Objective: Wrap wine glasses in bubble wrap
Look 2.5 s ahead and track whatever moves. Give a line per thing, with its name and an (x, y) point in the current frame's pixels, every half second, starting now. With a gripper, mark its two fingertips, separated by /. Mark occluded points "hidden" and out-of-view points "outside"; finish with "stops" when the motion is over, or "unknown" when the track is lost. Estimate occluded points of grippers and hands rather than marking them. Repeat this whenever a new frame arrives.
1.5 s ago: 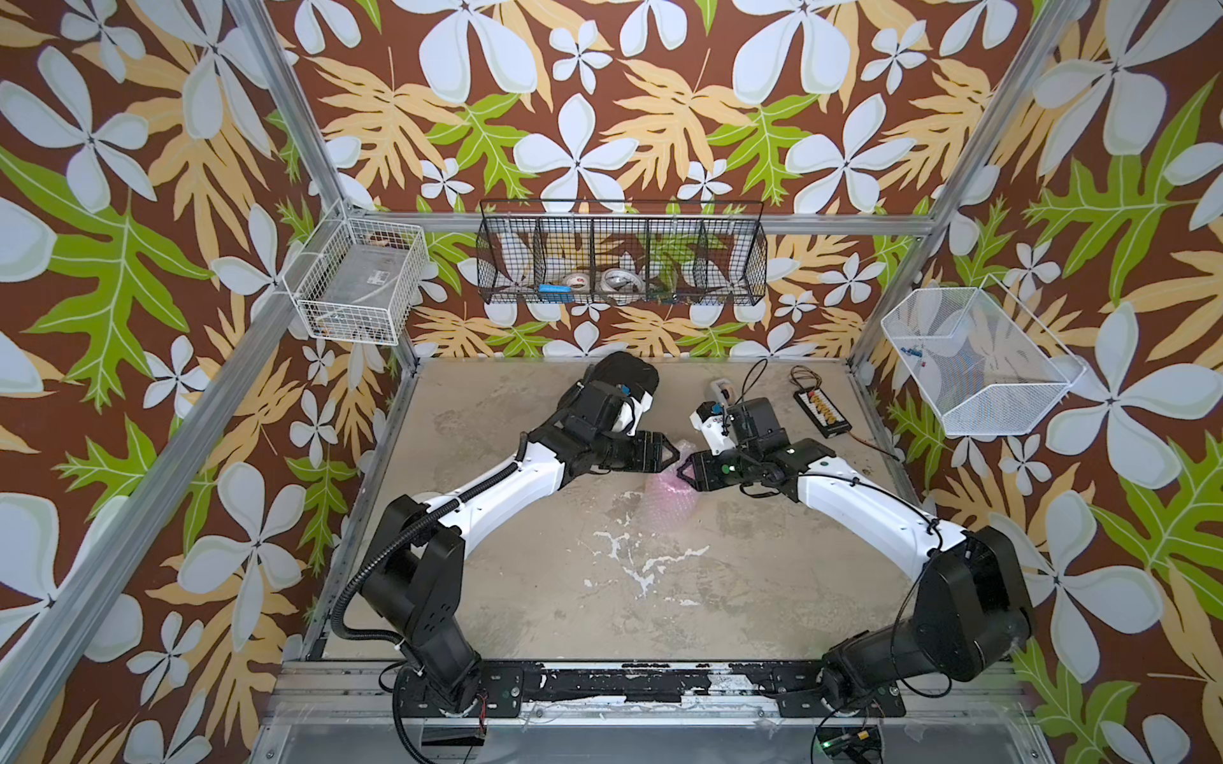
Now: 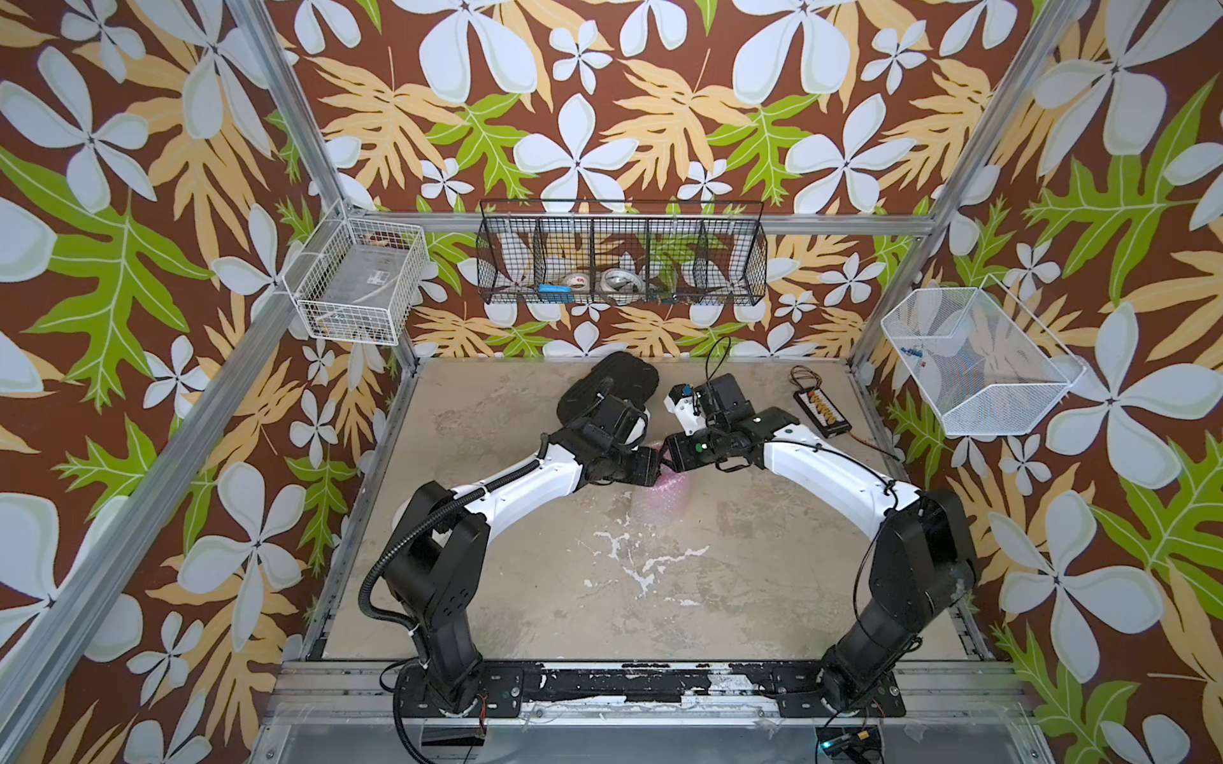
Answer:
pink glass in bubble wrap: (661, 491) (655, 491) (676, 485) (694, 478) stops
robot's left gripper: (639, 468)/(662, 471) (620, 446)/(649, 447) (618, 455)/(647, 457) (528, 432)/(573, 422) (455, 485)/(503, 476) (458, 471)/(506, 465)
robot's right gripper: (660, 459)/(677, 454) (664, 470)/(682, 464) (665, 445)/(688, 439) (747, 430)/(792, 432) (789, 477)/(839, 484) (786, 466)/(834, 471)

